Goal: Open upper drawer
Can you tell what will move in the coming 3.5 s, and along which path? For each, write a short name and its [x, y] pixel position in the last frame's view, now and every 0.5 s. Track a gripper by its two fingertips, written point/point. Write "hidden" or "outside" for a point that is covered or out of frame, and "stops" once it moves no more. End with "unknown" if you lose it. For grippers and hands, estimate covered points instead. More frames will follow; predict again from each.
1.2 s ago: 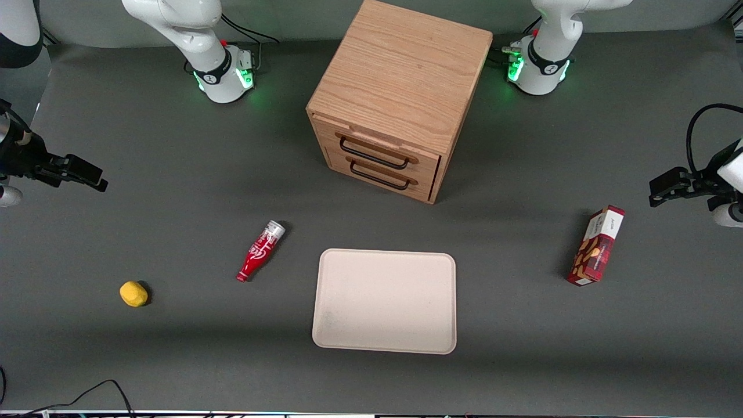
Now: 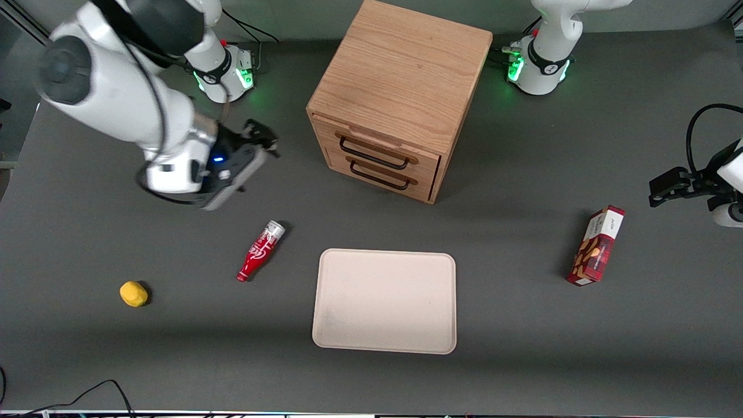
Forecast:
wooden upper drawer with black handle: [395, 106] [395, 106] [394, 108] [388, 123] [382, 138] [375, 154] [366, 177] [362, 187]
left gripper: [279, 154]/[275, 142] [335, 156]/[331, 145] [381, 160]/[377, 151] [371, 176]/[368, 166] [362, 191]/[359, 181] [351, 208]/[349, 197] [335, 230]/[333, 220] [328, 240]/[326, 230]

